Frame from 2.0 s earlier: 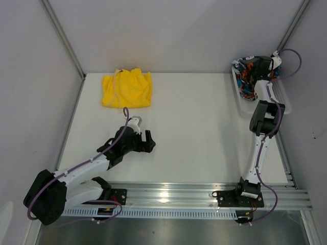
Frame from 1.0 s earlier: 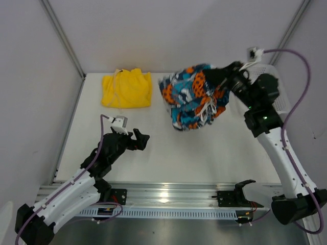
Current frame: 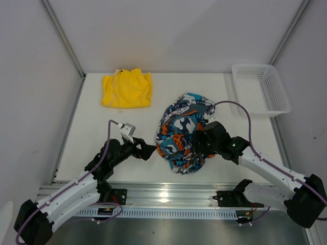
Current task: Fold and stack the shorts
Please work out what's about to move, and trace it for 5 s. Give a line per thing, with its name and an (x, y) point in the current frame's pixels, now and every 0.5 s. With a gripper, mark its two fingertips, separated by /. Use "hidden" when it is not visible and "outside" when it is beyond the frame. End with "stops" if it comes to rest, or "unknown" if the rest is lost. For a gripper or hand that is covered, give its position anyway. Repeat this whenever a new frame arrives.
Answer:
patterned blue and orange shorts: (186, 133) (186, 133) (186, 133) (187, 132) (187, 132) (184, 131) (174, 132) (174, 132) (172, 133) (168, 132) (167, 130)
robot's left gripper: (143, 140)/(156, 146) (157, 148)/(168, 156) (158, 146)/(169, 153) (162, 149)/(173, 155) (166, 152)/(166, 152) (153, 134)/(153, 134) (149, 126)/(149, 126) (149, 125)/(149, 125) (148, 118)/(148, 118) (149, 115)/(149, 115) (147, 108)/(147, 108)
robot's right gripper: (191, 149)/(204, 149) (187, 153)/(195, 151) (189, 149)/(189, 149) (188, 148)/(188, 148) (187, 147)/(188, 147) (187, 148)/(191, 147) (177, 152)/(187, 149) (167, 157)/(175, 154) (168, 156)/(175, 154) (159, 160)/(166, 158) (159, 159)/(160, 158)

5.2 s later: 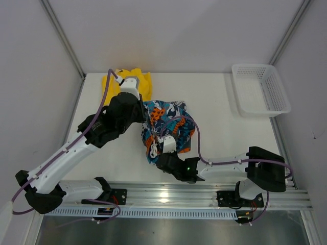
patterned blue and orange shorts: (167, 129) (161, 115) (150, 112) (150, 119) (165, 109) (165, 96) (156, 107) (154, 120) (163, 138) (176, 122) (178, 116)
robot's left gripper: (144, 107)/(144, 107) (133, 81)/(133, 81) (110, 65)/(110, 65) (108, 69)/(108, 69) (137, 66)/(137, 66) (114, 67)/(114, 67) (118, 68)/(118, 68) (100, 86)/(100, 86) (144, 82)/(144, 82) (169, 72)/(169, 72) (153, 71)/(168, 69)
robot's right gripper: (163, 160)/(163, 160) (187, 132)/(187, 132) (206, 109)/(206, 109) (204, 103)/(204, 103) (214, 80)/(214, 80) (216, 84)/(216, 84) (201, 87)/(201, 87) (211, 118)/(211, 118) (205, 104)/(205, 104) (217, 101)/(217, 101) (224, 98)/(235, 106)

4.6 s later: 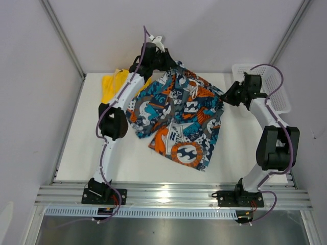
patterned blue and orange shorts: (179, 114) (178, 116) (176, 120) (174, 125) (166, 143) (162, 153) (168, 150) (173, 148) (175, 148) (177, 148) (178, 148)
folded yellow shorts: (127, 89) (127, 89) (127, 89) (127, 89) (127, 89) (127, 89) (129, 90) (131, 90) (123, 90) (105, 88) (103, 89)
robot's left gripper: (173, 65)/(176, 64) (147, 69)/(163, 67) (129, 103)/(146, 99) (124, 118)/(139, 113) (116, 118)/(130, 111) (128, 94)/(140, 88) (152, 94)/(163, 89) (161, 86)/(170, 81) (155, 95)/(165, 89) (131, 94)/(140, 86) (130, 92)/(141, 84)
robot's right gripper: (221, 98)/(223, 100) (221, 98)/(232, 104) (200, 115)/(212, 117) (194, 136)/(206, 135) (168, 174)/(177, 168) (175, 118)/(185, 118) (180, 117)/(188, 118) (187, 114)/(195, 116) (192, 115)/(200, 117) (193, 117)/(202, 119) (194, 113)/(204, 116)

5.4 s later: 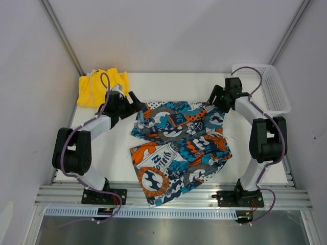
patterned blue and orange shorts: (178, 148) (178, 148) (178, 148) (178, 147) (178, 147) (178, 147) (178, 146) (178, 135) (178, 122) stops
robot's left gripper: (132, 112)/(144, 106) (135, 115)/(146, 108) (137, 115)/(148, 109) (142, 112)/(152, 108) (142, 111)/(152, 108) (143, 108)/(152, 105) (150, 106)/(150, 106) (146, 93)/(146, 93) (144, 79)/(144, 79) (146, 74)/(143, 63) (135, 81)/(142, 70)
robot's right gripper: (207, 104)/(217, 109) (210, 102)/(217, 110) (209, 108)/(210, 111) (208, 108)/(208, 108) (206, 105)/(206, 105) (206, 105)/(206, 105) (205, 104)/(205, 104) (207, 94)/(207, 94) (205, 82)/(205, 82) (201, 66)/(202, 75) (195, 78)/(203, 85)

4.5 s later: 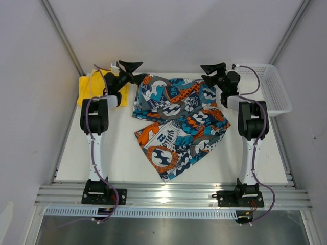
robot's left gripper: (146, 73)/(143, 63) (136, 80)/(142, 69) (138, 105)/(151, 98) (149, 136)/(165, 137) (159, 152)/(175, 159) (161, 157)/(176, 166) (164, 163)/(177, 173) (167, 169)/(172, 173) (169, 171)/(169, 171) (168, 169)/(169, 170) (167, 175)/(175, 184)
robot's right gripper: (201, 66)/(202, 75) (196, 76)/(203, 84) (189, 113)/(200, 118) (224, 123)/(229, 126) (224, 128)/(229, 132) (224, 129)/(226, 130) (224, 127)/(224, 127) (224, 127)/(224, 127) (226, 127)/(226, 127) (232, 123)/(232, 123) (232, 126)/(232, 126)

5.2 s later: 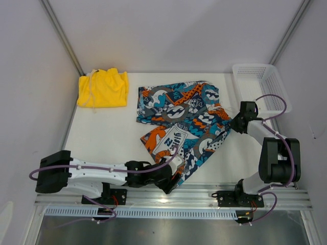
patterned blue and orange shorts: (182, 126) (182, 126) (182, 126) (182, 124) (181, 124) (179, 126) (179, 126) (179, 127) (181, 122) (183, 117) (182, 110)
robot's left gripper: (168, 176)/(176, 186) (171, 174)/(180, 185) (175, 179)/(176, 181) (176, 177)/(176, 177) (167, 176)/(167, 176) (165, 180)/(165, 180) (165, 181)/(165, 181) (165, 181)/(165, 181) (165, 180)/(165, 180) (152, 138)/(152, 138) (97, 110)/(97, 110)
robot's right gripper: (231, 126)/(231, 126) (231, 126)/(231, 126) (231, 126)/(231, 126) (232, 129)/(232, 129) (229, 124)/(229, 124) (226, 121)/(230, 125) (223, 119)/(228, 125) (221, 119)/(227, 124) (225, 123)/(225, 123) (234, 100)/(234, 100) (242, 77)/(242, 77)

